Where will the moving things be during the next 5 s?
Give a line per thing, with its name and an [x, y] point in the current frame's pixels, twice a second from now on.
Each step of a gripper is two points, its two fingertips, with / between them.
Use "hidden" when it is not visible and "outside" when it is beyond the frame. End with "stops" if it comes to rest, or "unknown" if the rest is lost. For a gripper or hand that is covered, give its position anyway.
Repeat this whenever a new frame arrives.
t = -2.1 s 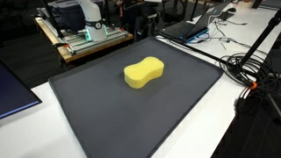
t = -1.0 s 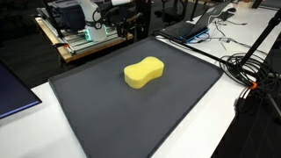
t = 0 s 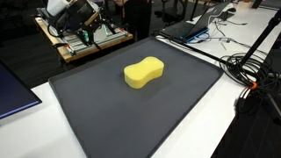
gripper: [100, 49]/[113, 35] [111, 53]/[126, 39] [115, 52]/[131, 40] [129, 56]/[144, 46] [137, 54]/[150, 44] [136, 51]/[151, 44] [127, 51]/[144, 47] [124, 47]/[140, 44] [119, 58]/[135, 55] [117, 70]/[133, 64] [121, 76]/[135, 69]

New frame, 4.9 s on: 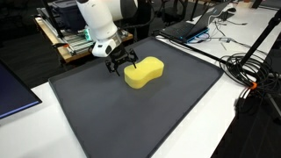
yellow sponge: [144, 72] [144, 72] [145, 72] [146, 72] [148, 70] [149, 69] [150, 68] [148, 68] [147, 69] stops
gripper: [119, 75]/[134, 68] [124, 80]/[138, 72] [128, 80]/[139, 74] [132, 78]/[137, 75] [137, 74]/[139, 73] [139, 72]/[140, 71] [138, 72]/[139, 71] [137, 73]/[140, 71] [129, 73]/[140, 67] [121, 70]/[136, 65] [124, 57]/[140, 56]

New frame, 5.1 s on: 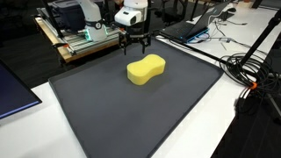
gripper: [126, 54]/[142, 53] [132, 52]/[149, 52] [133, 59]/[150, 59] [134, 64]/[149, 64] [130, 65]/[147, 64] [129, 65]/[147, 63] [129, 72]/[147, 71] [121, 82]/[138, 79] [122, 86]/[136, 80] [120, 80]/[132, 72] [118, 75]/[129, 65]

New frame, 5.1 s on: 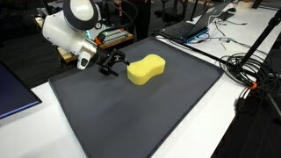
gripper: [118, 75]/[128, 65] [119, 73]/[130, 64] [117, 68]/[130, 61] [121, 59]/[135, 54] [124, 56]/[138, 52] [124, 57]/[137, 53] [120, 60]/[134, 56] [118, 61]/[133, 57] [132, 44]/[147, 41] [145, 26]/[160, 23] [148, 41]/[163, 37]

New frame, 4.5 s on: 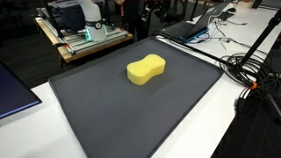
gripper: [146, 27]/[160, 23] [148, 42]/[164, 38] [149, 55]/[165, 52] [159, 61]/[173, 56] [170, 54]/[179, 51] [176, 47]/[183, 46] [175, 46]/[182, 46] [174, 47]/[179, 48] [165, 45]/[172, 47] [152, 42]/[161, 45] [145, 41]/[155, 43]

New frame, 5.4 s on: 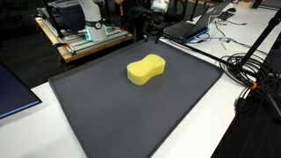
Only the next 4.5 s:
gripper: [146, 42]/[156, 43] [145, 49]/[155, 48] [143, 54]/[154, 50] [142, 58]/[153, 53] [142, 61]/[153, 56] [145, 63]/[152, 59] [148, 62]/[151, 61] stops

